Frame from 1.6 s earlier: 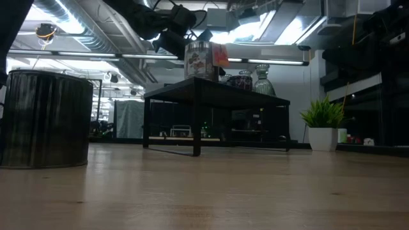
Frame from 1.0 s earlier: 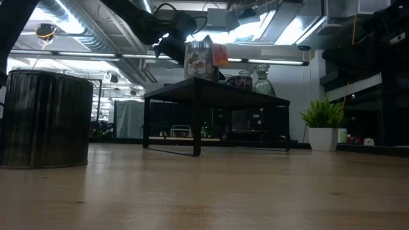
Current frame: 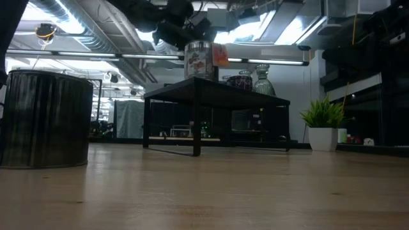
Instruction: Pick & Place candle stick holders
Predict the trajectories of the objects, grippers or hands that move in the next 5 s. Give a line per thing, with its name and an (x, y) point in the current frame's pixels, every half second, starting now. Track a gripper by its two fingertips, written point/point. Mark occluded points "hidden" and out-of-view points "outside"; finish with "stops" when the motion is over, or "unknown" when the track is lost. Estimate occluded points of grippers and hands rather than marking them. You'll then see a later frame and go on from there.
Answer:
robot's left gripper: (226, 62)/(226, 62) (240, 44)/(240, 44) (222, 41)/(222, 41) (193, 42)/(193, 42) (158, 56)/(158, 56) (132, 41)/(132, 41) (107, 4)/outside (98, 11)/outside (95, 39)/outside (89, 49)/(16, 9) (75, 56)/outside

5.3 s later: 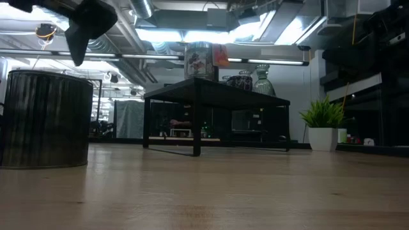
ribbed smoky glass candle holder: (47, 119) (47, 119) (47, 119) (47, 119) (47, 119) (46, 119) (45, 119) (56, 79) (87, 52) (117, 52) (135, 55)
robot's left gripper: (77, 65)/outside (95, 66)/(9, 47) (92, 85)/(5, 72) (93, 94)/(8, 85) (91, 106)/(7, 102) (89, 107)/(5, 102) (85, 106)/(6, 101) (93, 76)/(23, 58) (113, 49)/(71, 29) (131, 52)/(111, 39) (138, 53)/(134, 43)

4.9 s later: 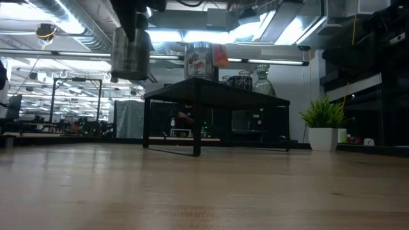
ribbed smoky glass candle holder: (131, 54) (150, 58) (159, 63) (168, 69) (171, 71) stops
robot's left gripper: (136, 53)/(131, 42) (151, 55)/(151, 48) (164, 57)/(164, 51) (171, 66)/(171, 60) (175, 68)/(176, 61) (175, 68)/(175, 61) (175, 67)/(176, 60) (175, 68)/(176, 61) (175, 69)/(176, 63) (175, 70)/(176, 63) (172, 56)/(173, 48)

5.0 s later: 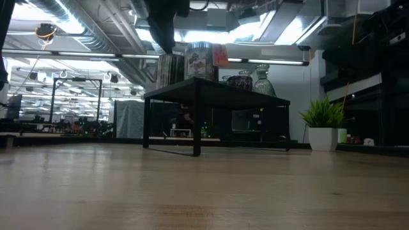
robot's left gripper: (172, 56)/(173, 48) (161, 51)/(158, 37) (152, 37)/(148, 27) (129, 43)/(123, 36) (121, 62)/(116, 59) (120, 74)/(120, 74) (126, 83)/(126, 83) (120, 81)/(120, 81) (115, 73)/(115, 73) (110, 80)/(110, 80) (105, 67)/(105, 67)

